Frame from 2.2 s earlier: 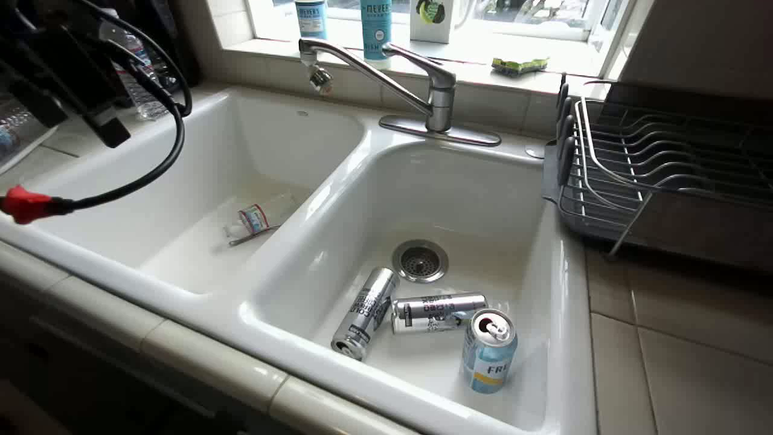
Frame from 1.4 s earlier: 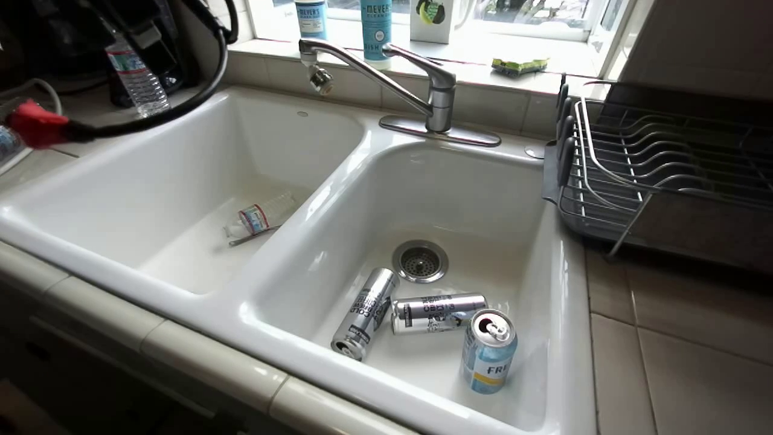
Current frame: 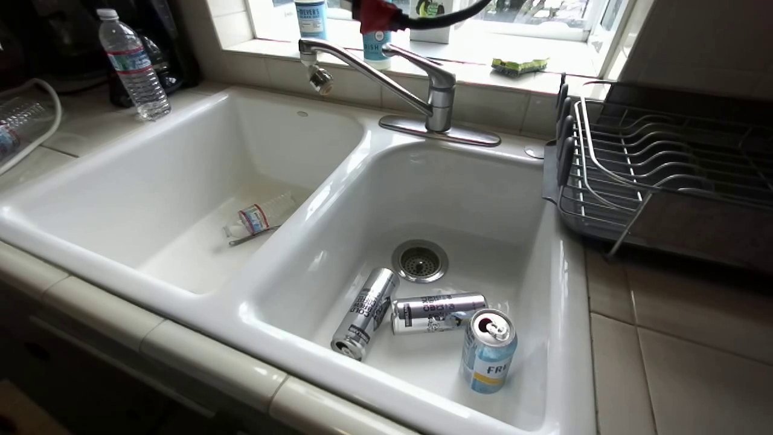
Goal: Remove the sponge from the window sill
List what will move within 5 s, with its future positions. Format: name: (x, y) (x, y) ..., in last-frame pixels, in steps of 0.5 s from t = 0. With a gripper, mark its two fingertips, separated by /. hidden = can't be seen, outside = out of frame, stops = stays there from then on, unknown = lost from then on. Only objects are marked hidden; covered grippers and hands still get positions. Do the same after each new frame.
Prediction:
gripper: outside outside outside outside outside outside outside outside (570, 12)/outside (549, 19)/outside (549, 32)/(516, 2)

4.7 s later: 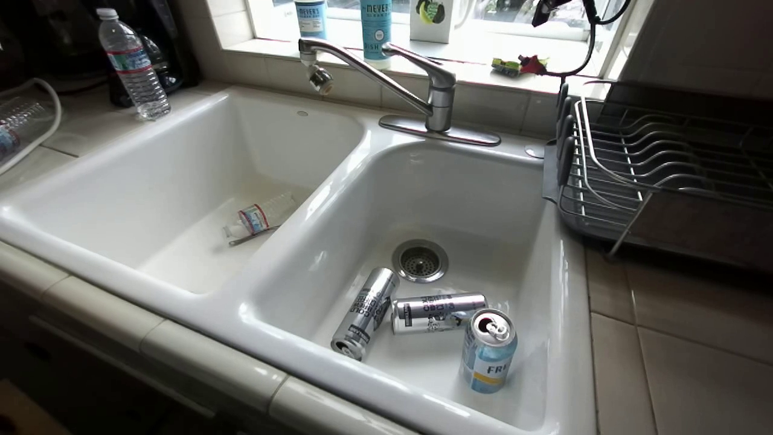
green and yellow sponge: (519, 66) (519, 66) (519, 66) (519, 66) (519, 66) (519, 66) (519, 66) (520, 65) (523, 33) (515, 12) hidden
gripper: (538, 24)/outside (556, 36)/(521, 10) (555, 39)/(521, 14) (549, 61)/(518, 35) (535, 62)/(512, 38) (526, 70)/(510, 52) (523, 72)/(516, 65) (523, 67)/(522, 67) (527, 32)/(526, 32) (513, 12)/(512, 11) outside

